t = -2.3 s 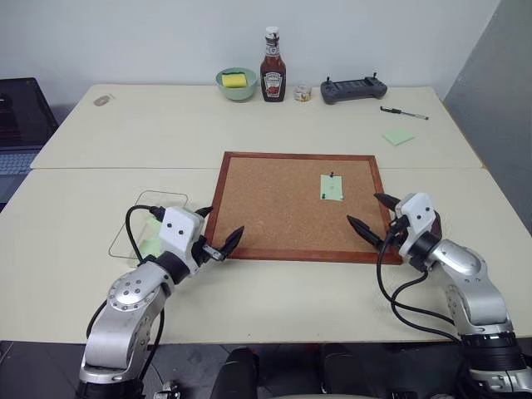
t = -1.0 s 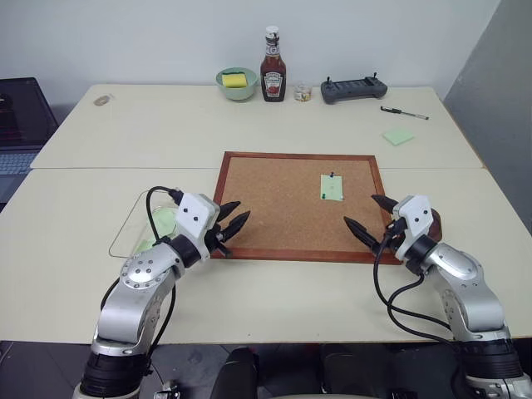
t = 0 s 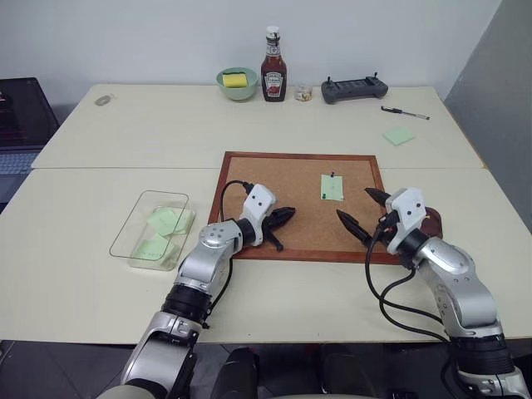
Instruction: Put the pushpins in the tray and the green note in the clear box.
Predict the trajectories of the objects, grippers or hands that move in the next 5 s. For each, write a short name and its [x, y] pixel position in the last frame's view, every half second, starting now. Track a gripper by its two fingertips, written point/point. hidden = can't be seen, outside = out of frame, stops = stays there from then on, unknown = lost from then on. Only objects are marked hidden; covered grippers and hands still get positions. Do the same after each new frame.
right gripper: [337, 209]/[365, 189] [325, 186]/[351, 171] [323, 177]/[343, 168] [332, 175]/[337, 172] [334, 155]/[338, 153] [381, 174]/[383, 172] [418, 214]/[421, 210] [411, 224]/[426, 213] [369, 216]/[387, 202] [333, 208]/[354, 192] [337, 201]/[346, 195]

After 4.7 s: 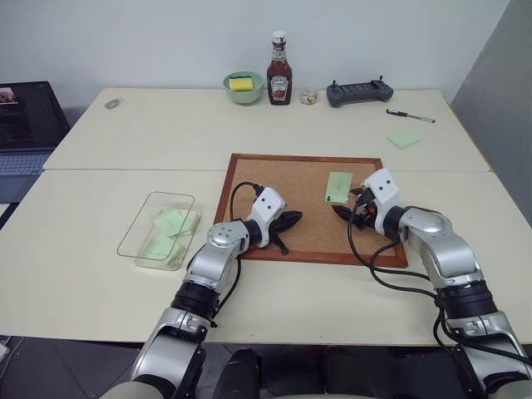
green paper note: [338, 187] [338, 187] [336, 186] [336, 186] [337, 186] [337, 186] [337, 186] [337, 186] [336, 186] [332, 182] [324, 174]
white pushpin: [347, 200] [347, 200] hidden hidden hidden [412, 227] [412, 227] hidden hidden hidden hidden
left gripper: [302, 212]/[303, 214] [302, 212]/[302, 214] [301, 212]/[302, 214] [301, 212]/[302, 215] [302, 213]/[303, 215] [303, 213]/[304, 216] [303, 214]/[304, 216] [302, 214]/[303, 216] [302, 214]/[303, 216] [298, 209]/[301, 213] [288, 197]/[298, 204]
right gripper: [332, 205]/[350, 190] [336, 197]/[343, 191] [334, 186]/[337, 183] [356, 191]/[358, 188] [416, 218]/[418, 215] [407, 220]/[423, 204] [382, 205]/[400, 187] [332, 206]/[345, 194] [323, 199]/[329, 194] [322, 196]/[324, 193] [314, 190]/[316, 188]

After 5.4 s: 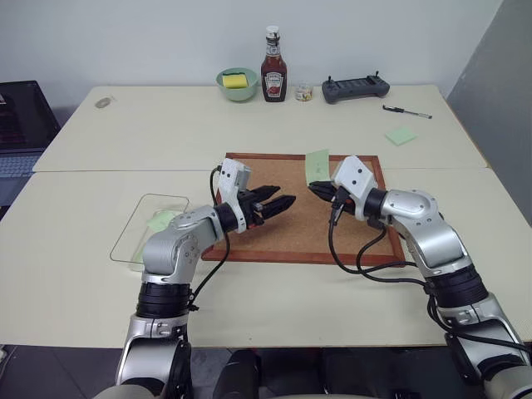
green paper note: [318, 168] [313, 170] [309, 170] [306, 171] [305, 172] [304, 172] [301, 182] [309, 187] [310, 188] [292, 172] [175, 145]
left gripper: [280, 188]/[296, 197] [299, 168]/[319, 175] [314, 166]/[323, 170] [317, 170]/[319, 171] [314, 170]/[317, 172] [313, 169]/[315, 171] [310, 178]/[312, 180] [318, 184]/[320, 186] [319, 185]/[321, 187] [300, 169]/[303, 170] [180, 142]/[183, 145]
right gripper: [308, 186]/[310, 184] [304, 190]/[306, 187] [300, 190]/[302, 188] [299, 189]/[300, 186] [301, 180]/[302, 177] [312, 172]/[314, 168] [397, 202]/[399, 199] [417, 224]/[422, 219] [412, 230]/[428, 214] [387, 201]/[415, 173] [315, 214]/[326, 175]

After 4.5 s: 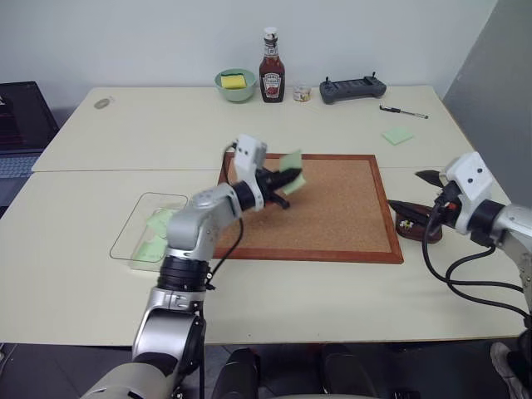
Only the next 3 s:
green paper note: [292, 172] [175, 145] [149, 192] [146, 227] [153, 238] stops
left gripper: [300, 169]/[303, 170] [180, 142]/[183, 145] [154, 188]/[157, 190] [122, 207]/[147, 209] [142, 177]/[183, 186] [195, 170]/[229, 187] [217, 183]/[246, 201]
right gripper: [387, 201]/[415, 173] [315, 214]/[326, 175] [291, 229]/[295, 188] [279, 236]/[280, 193] [293, 221]/[302, 182] [323, 214]/[344, 185] [338, 216]/[364, 191]

